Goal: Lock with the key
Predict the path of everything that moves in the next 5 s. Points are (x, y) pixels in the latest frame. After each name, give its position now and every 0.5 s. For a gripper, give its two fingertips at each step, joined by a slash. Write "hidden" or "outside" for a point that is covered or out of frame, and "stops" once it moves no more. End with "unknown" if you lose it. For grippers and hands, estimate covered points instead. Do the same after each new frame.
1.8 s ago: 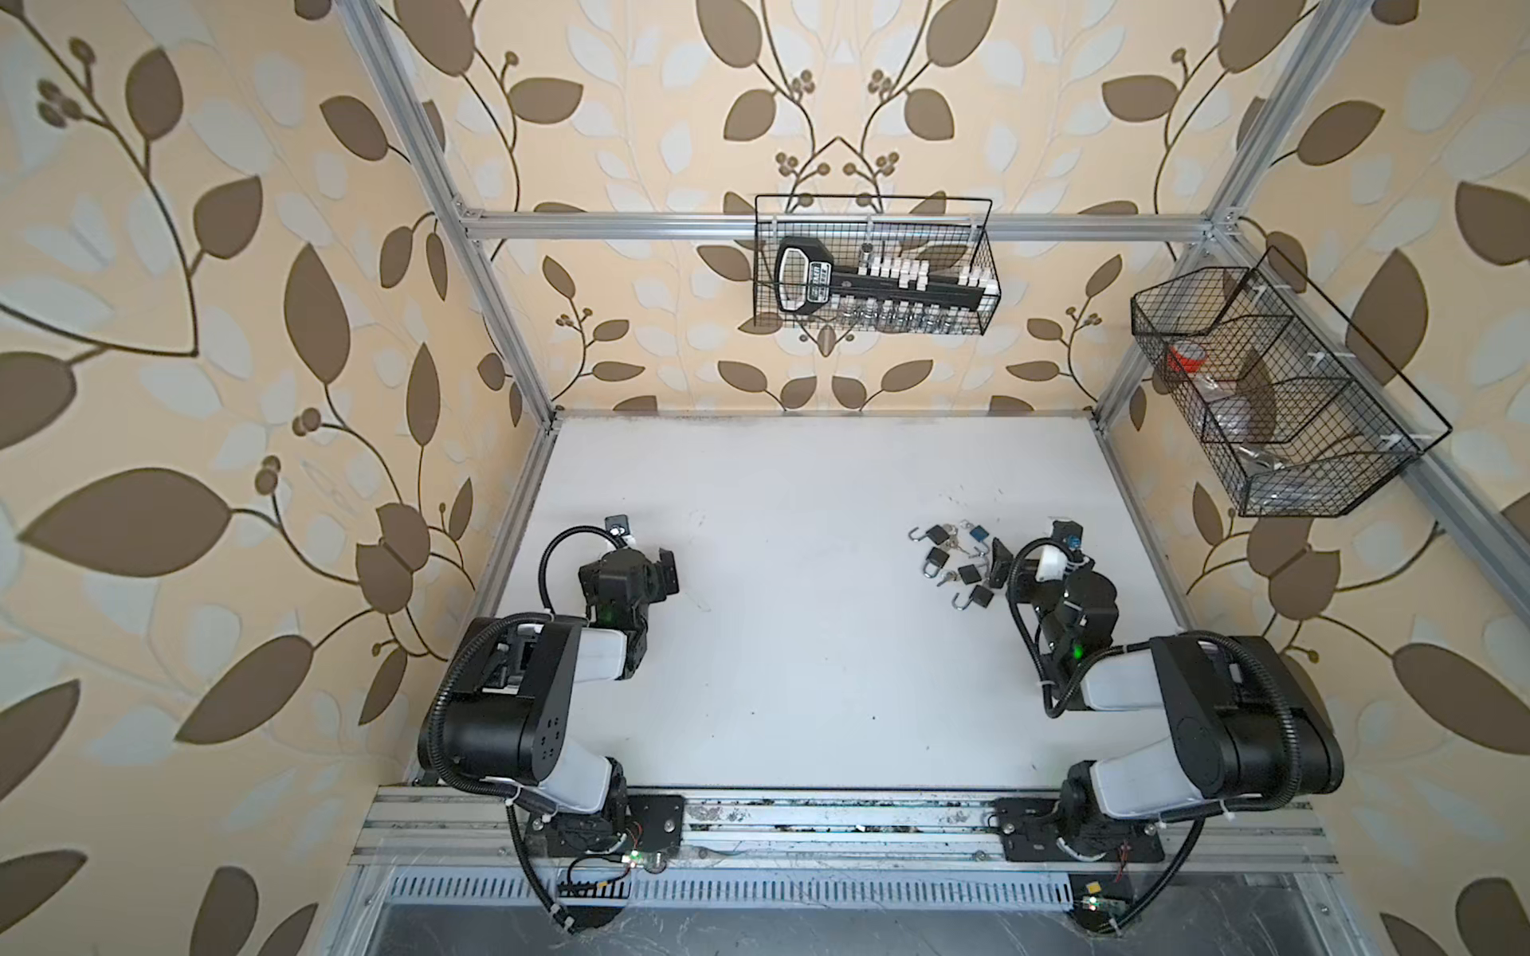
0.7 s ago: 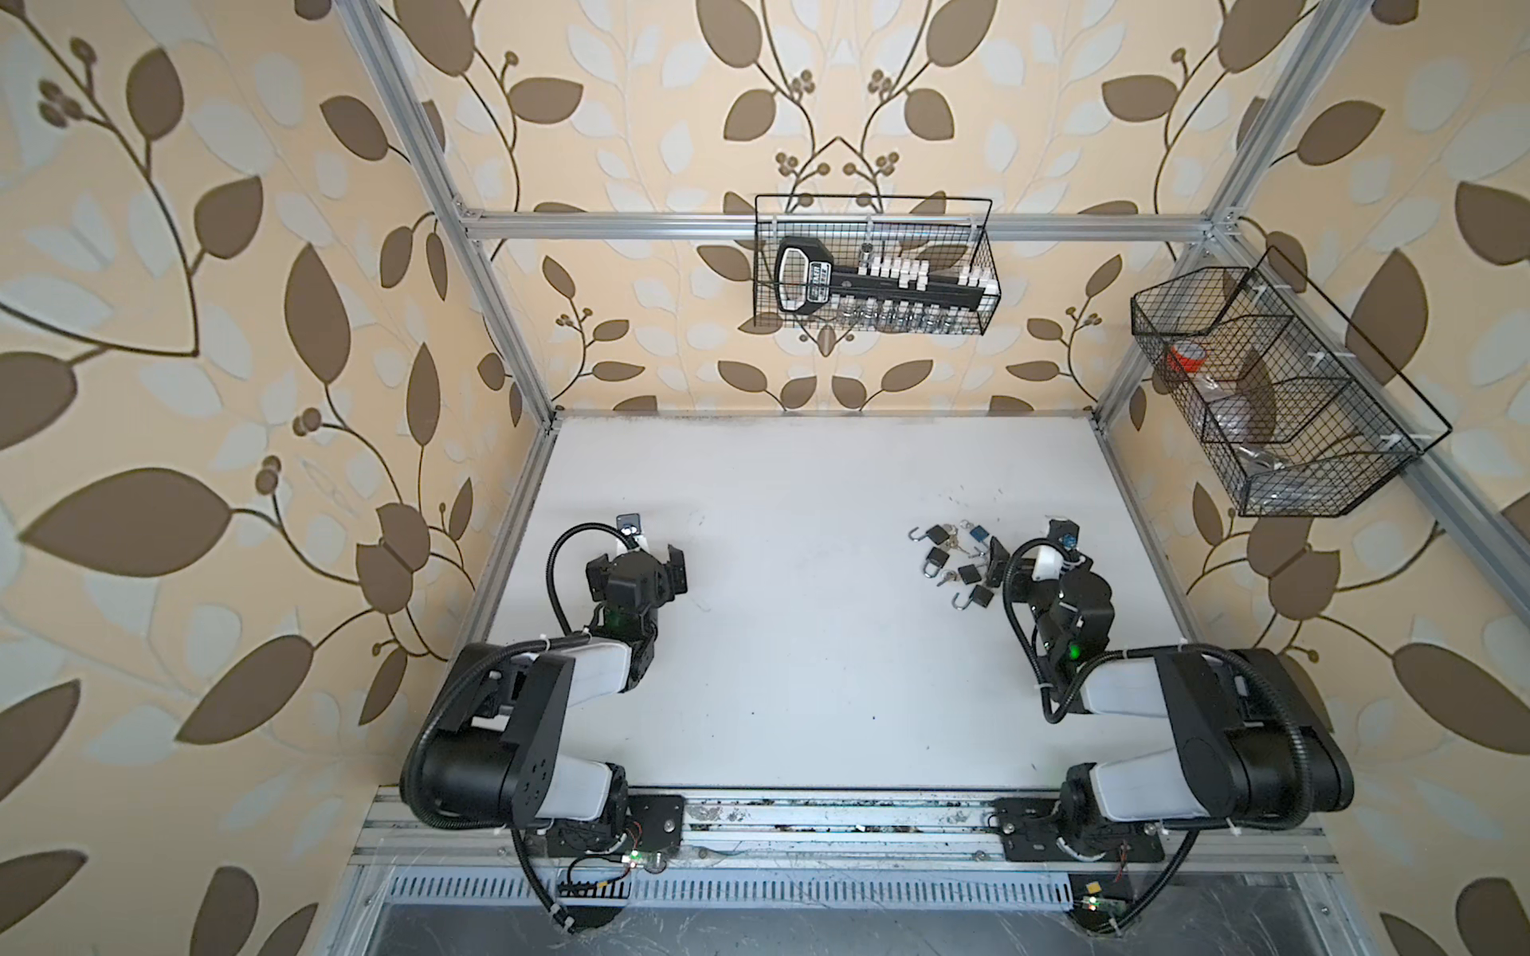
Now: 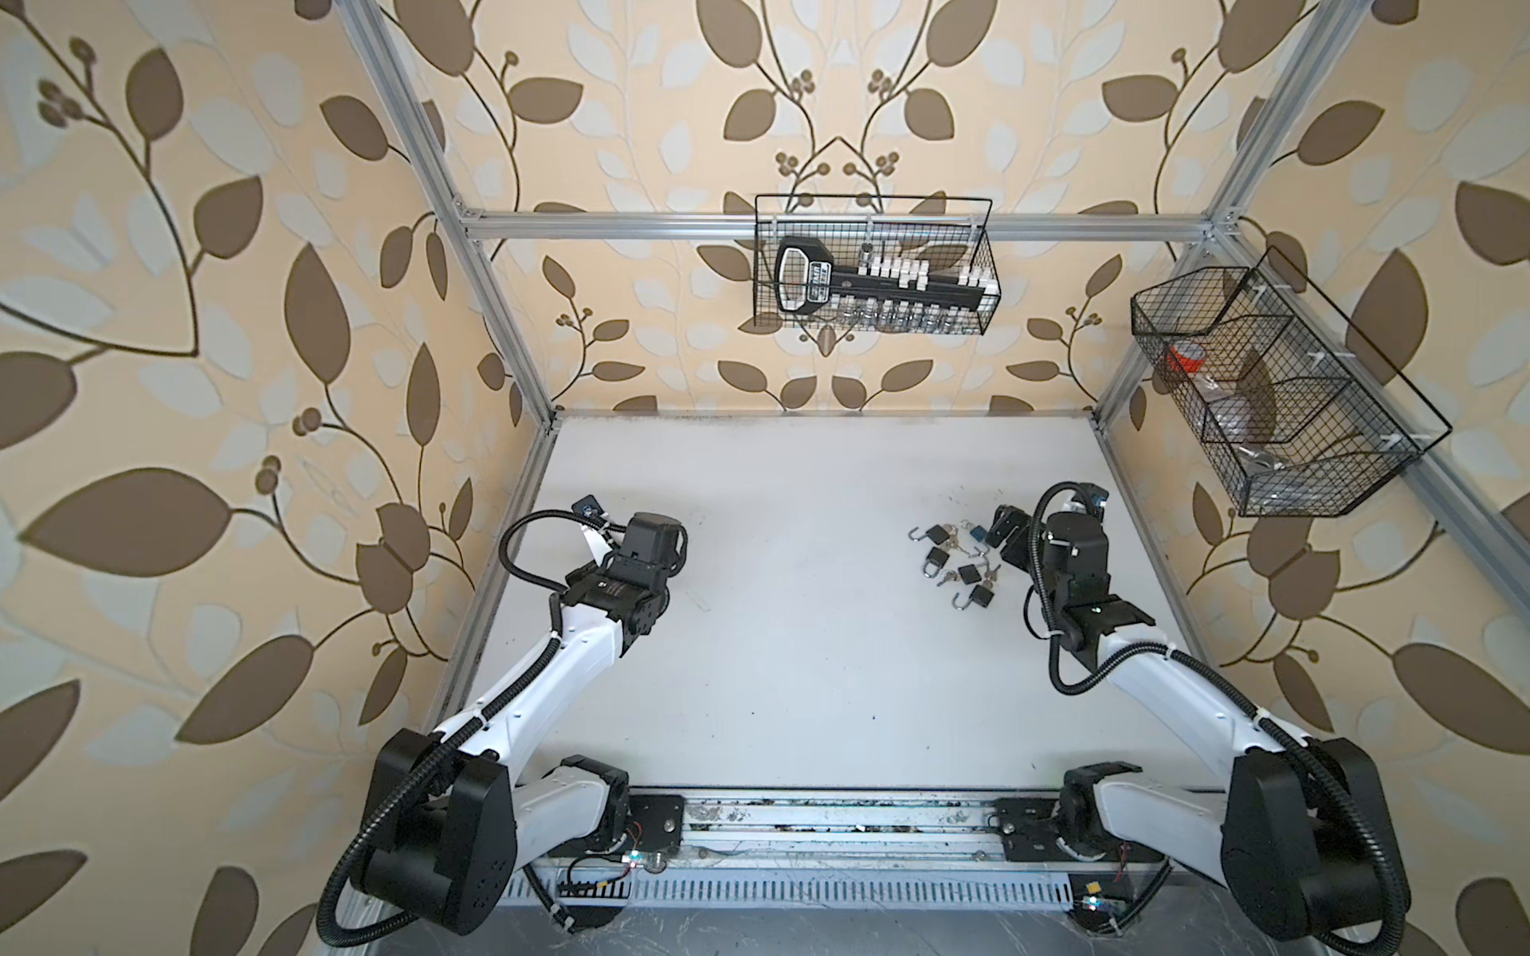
blue padlock: (975, 533) (975, 533) (975, 533) (975, 533) (975, 533) (975, 533) (975, 533) (975, 533) (976, 533) (986, 537) (956, 565)
robot's left gripper: (588, 573)/(645, 538) (712, 604)/(776, 596) (773, 611)/(833, 616) (762, 595)/(817, 589) (760, 597)/(811, 588) (758, 599)/(809, 589) (757, 601)/(808, 591) (758, 601)/(809, 590) (757, 603)/(809, 591) (756, 603)/(807, 592) (739, 589)/(792, 577)
robot's right gripper: (1001, 511)/(1053, 539) (958, 569)/(1007, 592) (973, 570)/(1011, 582) (971, 541)/(1004, 545) (968, 531)/(995, 531) (971, 532)/(997, 531) (972, 530)/(996, 529) (974, 529)/(993, 528) (974, 530)/(991, 531) (990, 535)/(1001, 536) (996, 528)/(1008, 531)

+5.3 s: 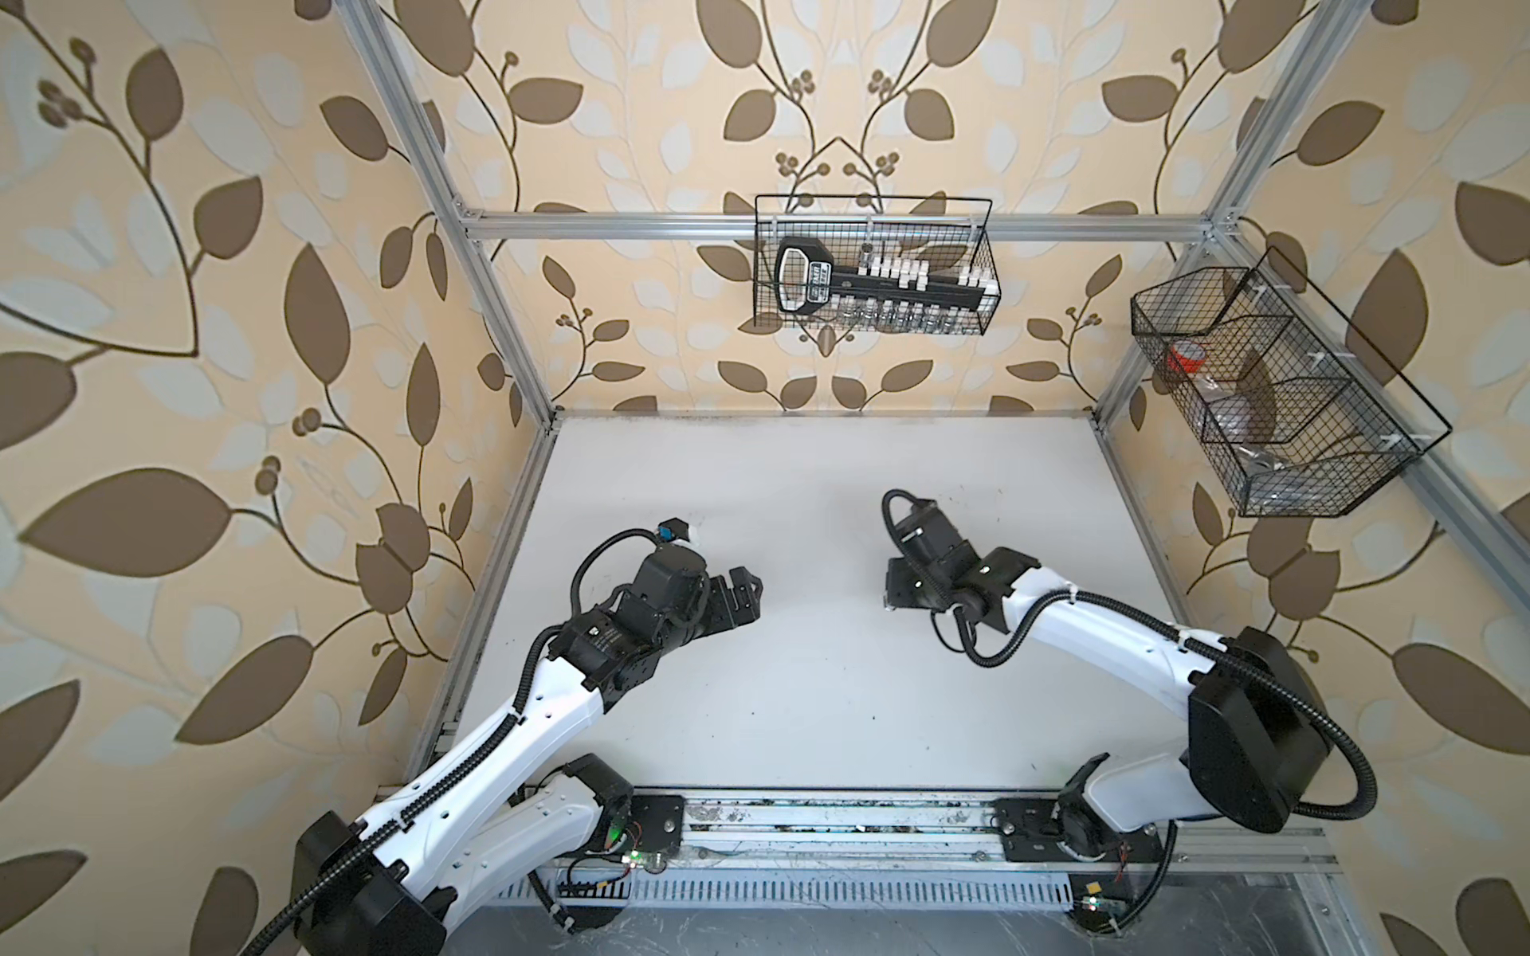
blue padlock: (892, 600) (868, 634) (857, 652) (859, 650) (860, 651) (858, 652) hidden hidden hidden hidden hidden
robot's left gripper: (701, 602)/(759, 586) (709, 639)/(770, 634) (746, 659)/(805, 668) (766, 673)/(824, 688) (767, 673)/(827, 680) (725, 653)/(782, 642) (723, 658)/(781, 647) (727, 659)/(784, 649) (720, 661)/(776, 646) (715, 625)/(773, 608) (722, 571)/(782, 568)
robot's right gripper: (894, 581)/(906, 582) (857, 634)/(869, 634) (858, 639)/(873, 639) (863, 639)/(887, 637) (877, 661)/(900, 657) (859, 659)/(888, 652) (844, 631)/(873, 623) (834, 650)/(861, 639) (842, 648)/(858, 640) (852, 645)/(864, 639) (857, 576)/(869, 572)

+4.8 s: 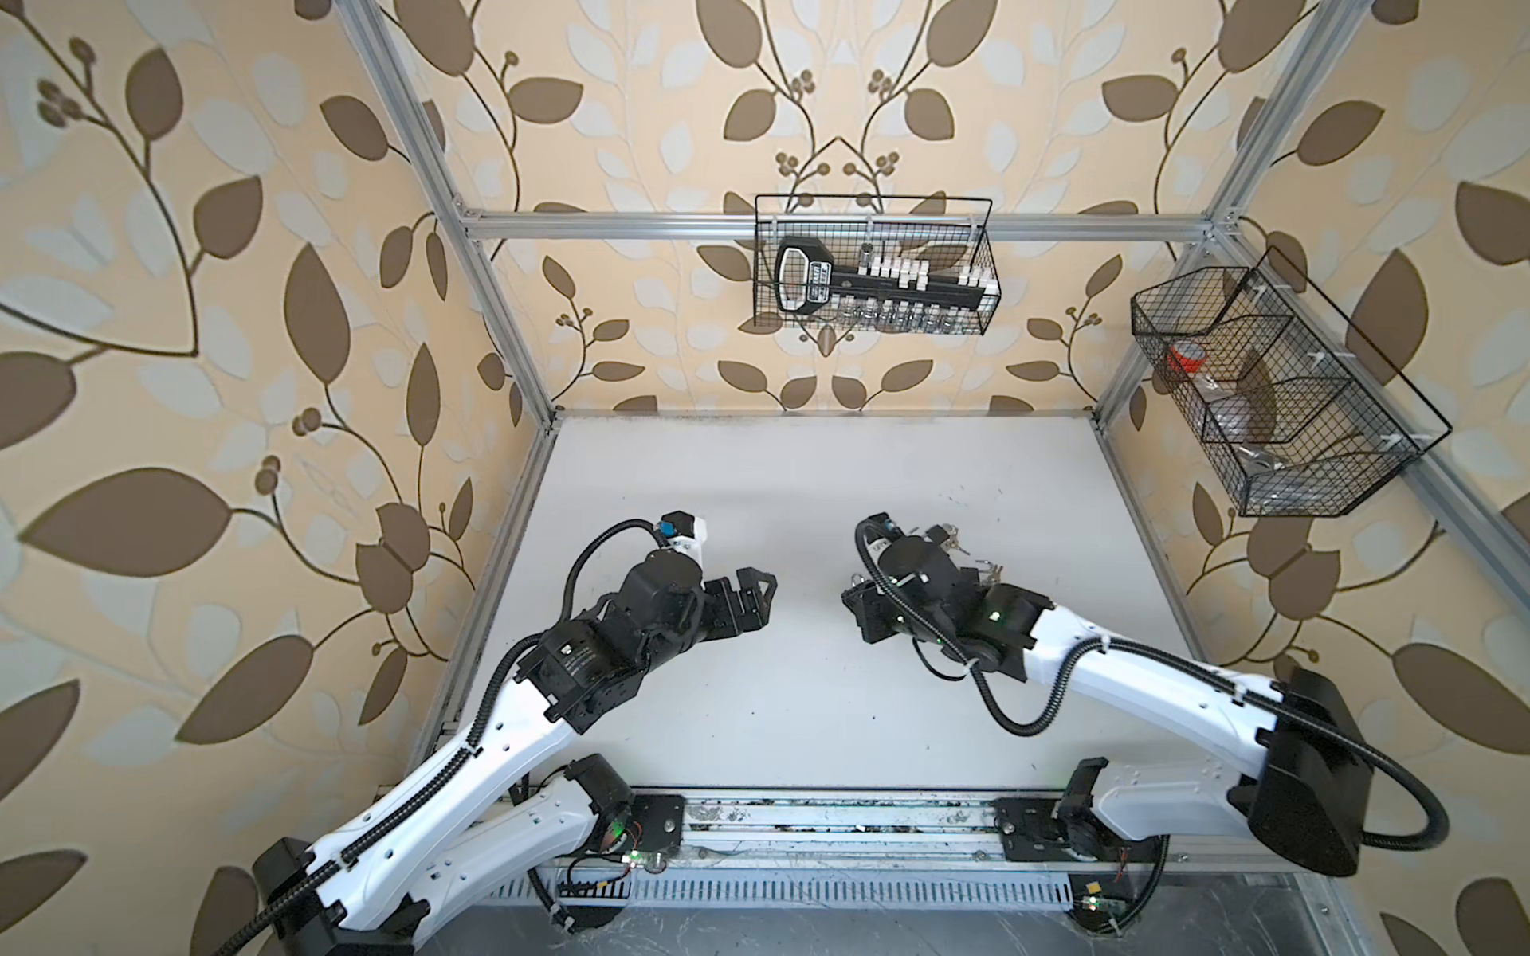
blue padlock: hidden (868, 571) (846, 607) (852, 600) (858, 593) (862, 589) (863, 586) (863, 583) stops
small silver key: hidden hidden (856, 636) (860, 630) (866, 624) (874, 618) (873, 612) (877, 607) (868, 602) stops
robot's left gripper: (714, 593)/(774, 582) (758, 545)/(813, 556) (820, 545)/(847, 571) (848, 557)/(862, 581) (855, 560)/(863, 575) (857, 565)/(860, 571) (855, 562)/(856, 563) stops
robot's right gripper: (847, 597)/(859, 593) (860, 581)/(870, 573) (842, 619)/(843, 607) (843, 623)/(841, 611) (860, 597)/(858, 585) (864, 596)/(861, 585) (872, 599)/(868, 564) (872, 582)/(873, 556) (867, 585)/(868, 560) (862, 588)/(862, 566) (856, 591)/(856, 572)

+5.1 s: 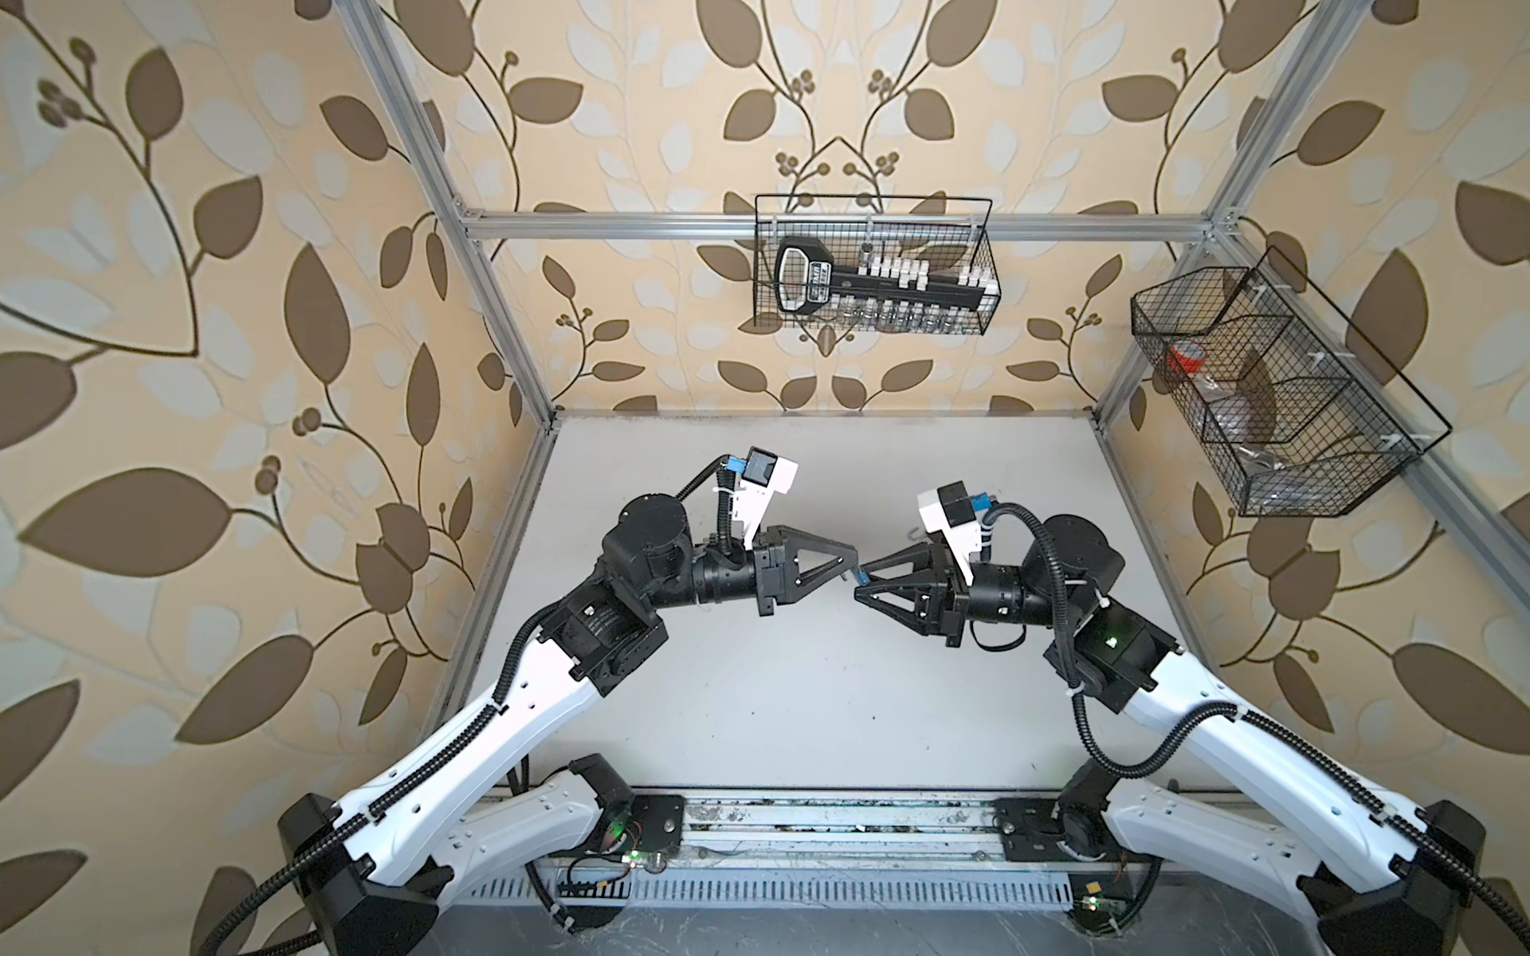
blue padlock: (858, 574) (861, 574) (856, 576) (855, 577) (854, 578) (853, 578) (853, 578) (853, 582) (852, 601) (851, 620) (820, 574)
small silver key: (870, 595) (873, 597) (870, 600) (869, 604) (868, 607) (867, 610) (866, 611) (865, 615) (863, 628) (861, 642) (829, 592)
robot's left gripper: (854, 555)/(855, 556) (855, 555)/(856, 556) (853, 553)/(854, 554) (853, 554)/(855, 555) (853, 554)/(855, 555) (852, 557)/(853, 559) (853, 560)/(854, 562) (856, 558)/(856, 560) (872, 564)/(873, 566) (856, 597)/(858, 599) (814, 549)/(817, 550)
robot's right gripper: (856, 591)/(856, 574) (859, 593)/(861, 569) (868, 587)/(871, 562) (849, 598)/(851, 580) (851, 592)/(851, 587) (851, 603)/(850, 599) (849, 607)/(847, 603) (849, 594)/(848, 590) (860, 589)/(859, 585) (874, 593)/(870, 564) (876, 582)/(888, 555)

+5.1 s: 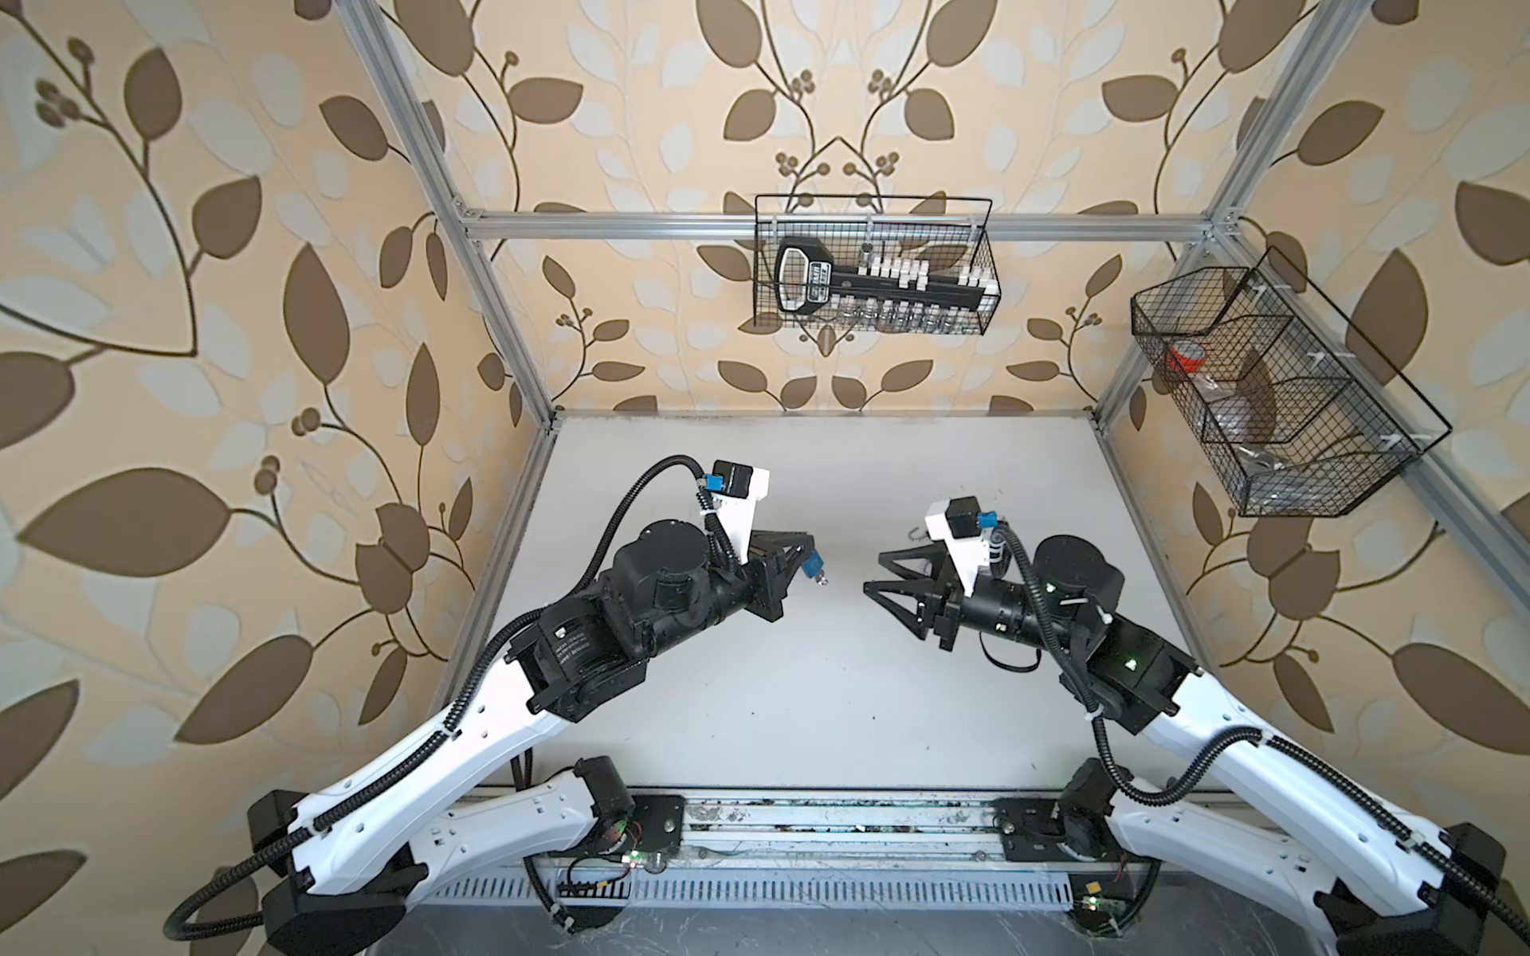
blue padlock: (813, 564) (810, 552) (810, 550) (810, 551) (806, 554) (786, 554) (772, 565) (761, 577) (761, 582) (770, 582) (803, 584)
small silver key: (822, 581) (822, 569) (822, 566) (822, 567) (822, 571) hidden hidden hidden hidden hidden (889, 629)
robot's left gripper: (809, 541)/(812, 542) (806, 531)/(809, 531) (807, 531)/(810, 531) (807, 529)/(810, 529) (799, 530)/(802, 530) (776, 525)/(779, 525) (749, 560)/(753, 559) (753, 565)/(756, 564) (759, 564)/(762, 563) (760, 566)/(763, 566) (801, 567)/(803, 567)
robot's right gripper: (864, 588)/(878, 562) (824, 590)/(841, 566) (817, 573)/(824, 562) (820, 569)/(821, 568) (824, 581)/(825, 580) (876, 607)/(877, 607) (883, 621)/(885, 621) (884, 611)/(885, 611) (893, 636)/(894, 636) (888, 637)/(901, 636) (899, 591)/(923, 581)

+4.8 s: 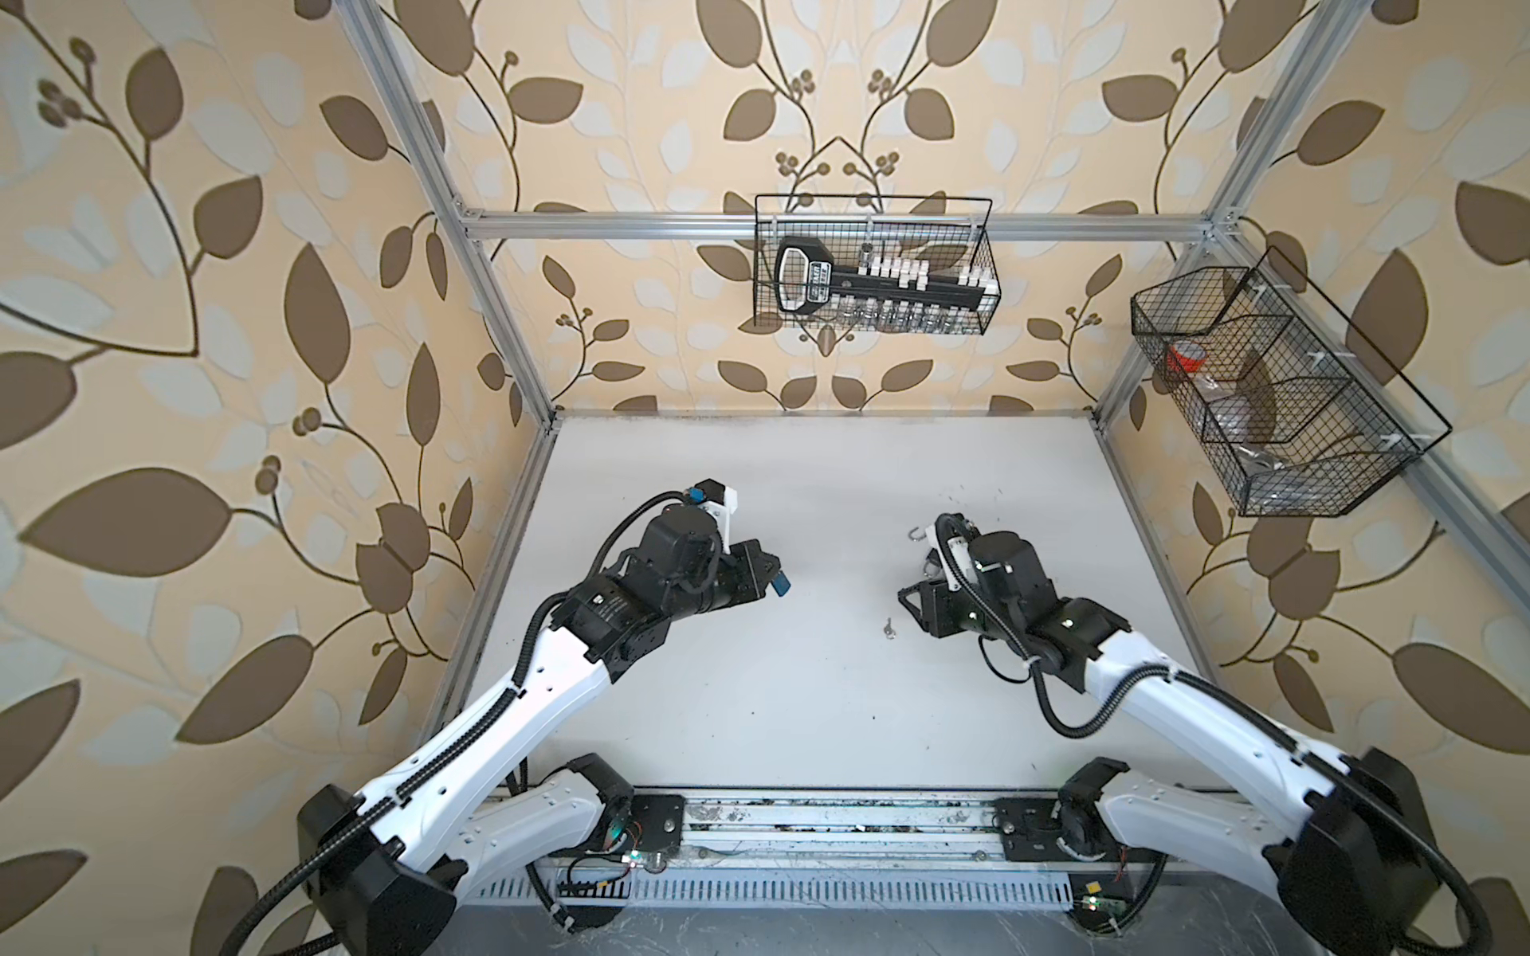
blue padlock: (779, 581) (851, 590) (862, 586) (863, 586) (871, 579) (899, 580) hidden hidden (877, 569) stops
robot's left gripper: (776, 564)/(779, 564) (850, 572)/(852, 572) (862, 570)/(864, 570) (863, 571)/(866, 571) (850, 569)/(882, 562) (785, 563)/(845, 557) (738, 597)/(799, 588) (743, 597)/(801, 587) (737, 592)/(794, 583) (712, 589)/(770, 581) (750, 593)/(806, 596)
robot's right gripper: (901, 596)/(924, 591) (869, 616)/(893, 593) (853, 606)/(874, 589) (858, 597)/(869, 589) (866, 589)/(876, 581) (898, 588)/(909, 583) (894, 597)/(904, 593) (885, 577)/(895, 573) (879, 578)/(888, 572) (874, 580)/(890, 569) (917, 567)/(939, 562)

